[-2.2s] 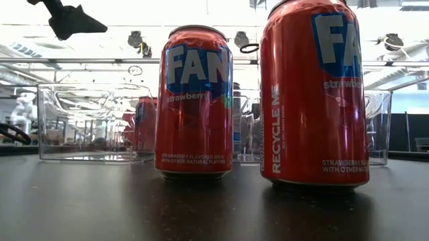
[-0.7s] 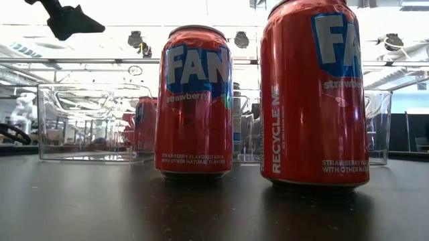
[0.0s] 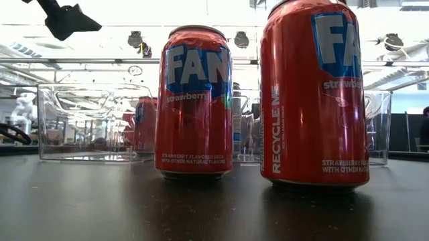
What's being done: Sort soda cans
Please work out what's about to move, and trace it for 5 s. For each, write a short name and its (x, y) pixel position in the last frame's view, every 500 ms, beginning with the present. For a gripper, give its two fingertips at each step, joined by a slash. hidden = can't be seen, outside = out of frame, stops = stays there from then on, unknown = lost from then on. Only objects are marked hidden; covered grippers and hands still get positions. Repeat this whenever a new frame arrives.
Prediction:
silver Celsius can: hidden hidden hidden hidden (260, 10) (243, 46) (240, 81) (237, 117) stops
robot's left gripper: (101, 28)/outside (100, 28)/outside (98, 31)/outside (97, 34)/outside (105, 34)/outside (108, 36)/outside (107, 36)/outside (107, 36)/outside (106, 36)/outside (105, 36)/outside (107, 31)/outside
robot's right gripper: outside outside outside outside outside (237, 31)/(251, 42) (227, 92)/(239, 92) (230, 98)/(242, 98) (228, 99)/(244, 98) (227, 68)/(245, 72) (237, 15)/(258, 32)

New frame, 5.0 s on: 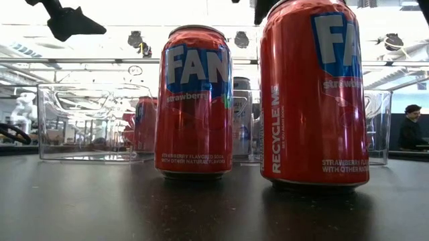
red Fanta can: (194, 102) (194, 102) (194, 102) (194, 102) (193, 103) (193, 103) (192, 103) (190, 104) (175, 98) (144, 62) (116, 16)
robot's left gripper: (107, 31)/outside (121, 26)/outside outside (229, 20)/outside (217, 81)/(212, 52) (218, 86)/(224, 56) (215, 87)/(229, 68) (203, 92)/(216, 66) (202, 90)/(212, 69) (157, 63)/(167, 38) (125, 10)/outside
robot's right gripper: (237, 15)/(258, 32) outside/(317, 3) outside outside outside outside outside outside outside outside outside

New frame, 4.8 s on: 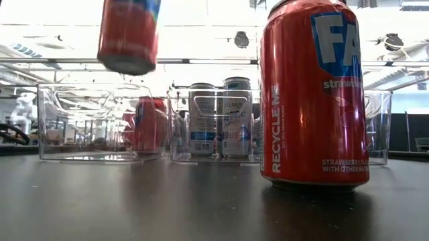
red Fanta can: (131, 22) (106, 51) (106, 92) (117, 121) (120, 127) stops
robot's left gripper: (142, 19)/outside (114, 37)/(117, 27) (118, 92)/(114, 86) (129, 115)/(125, 114) (133, 115)/(131, 114) (126, 112)/(127, 111) (149, 55)/(161, 27) outside (291, 5)/outside (296, 20)/outside (306, 56)/outside
robot's right gripper: outside outside (400, 46)/(425, 92) (350, 37)/(385, 83) (335, 41)/(371, 85) (339, 41)/(368, 85) (351, 40)/(361, 83) outside/(406, 85) outside outside outside

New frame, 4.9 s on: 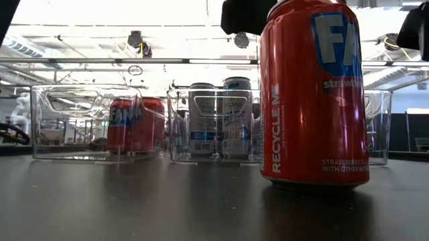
red Fanta can: (314, 92) (312, 92) (309, 94) (299, 82) (230, 26) (164, 24) (117, 62) (105, 102) (105, 120) (109, 122) (113, 124)
robot's left gripper: (305, 48)/outside (289, 83)/(341, 30) (288, 101)/(328, 71) (287, 99)/(329, 65) (234, 36)/outside (162, 1)/outside (117, 66)/(112, 57) (104, 103)/(114, 97) (101, 118)/(114, 115) (100, 120)/(114, 118) (105, 105)/(121, 95)
robot's right gripper: outside outside outside/(427, 73) outside/(420, 71) outside/(421, 71) (406, 7)/(392, 71) (317, 17)/(337, 68) (282, 26)/(306, 69) (281, 28)/(302, 70) (285, 27)/(306, 70) (288, 27)/(307, 70)

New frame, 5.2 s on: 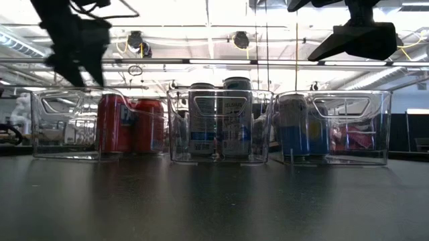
red Fanta can: (123, 127) (123, 127) (134, 128) (141, 128) stops
red Fanta can: (114, 125) (114, 125) (125, 125) (133, 125) (133, 125) (133, 125) (131, 125) (126, 125) (122, 125) stops
clear plastic bin: (97, 125) (97, 125) (110, 125) (119, 125) stops
robot's left gripper: (89, 93)/(105, 87) (59, 106)/(79, 111) (67, 122)/(84, 123) (70, 106)/(89, 108) (123, 62)/(143, 39) (144, 81)/(169, 60) (148, 96)/(173, 81) (132, 99)/(156, 87) (120, 98)/(143, 90) (116, 62)/(140, 44) (2, 18)/outside
robot's right gripper: (288, 27)/(307, 70) (287, 26)/(307, 70) (287, 24)/(306, 69) (287, 24)/(306, 69) (290, 24)/(307, 69) (290, 24)/(307, 69) (291, 23)/(308, 68) (291, 23)/(308, 68) (291, 23)/(308, 68) (292, 23)/(307, 68) (315, 15)/(319, 67)

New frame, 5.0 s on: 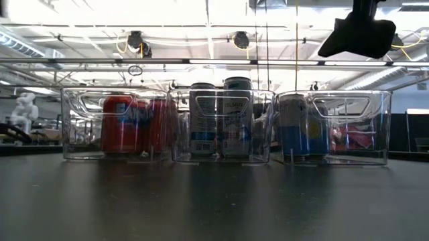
blue and white can: hidden hidden hidden hidden hidden hidden hidden hidden hidden (181, 105) (222, 109)
robot's left gripper: (2, 18)/outside outside outside outside outside outside outside outside (92, 92)/(98, 70) (180, 93)/(197, 69) (202, 95)/(220, 80)
robot's right gripper: (315, 15)/(319, 67) outside/(336, 60) (337, 0)/(333, 59) (335, 0)/(334, 60) (335, 1)/(334, 60) (335, 0)/(334, 60) (336, 0)/(335, 60) (336, 1)/(335, 60) (357, 1)/(357, 64) outside/(428, 76) outside

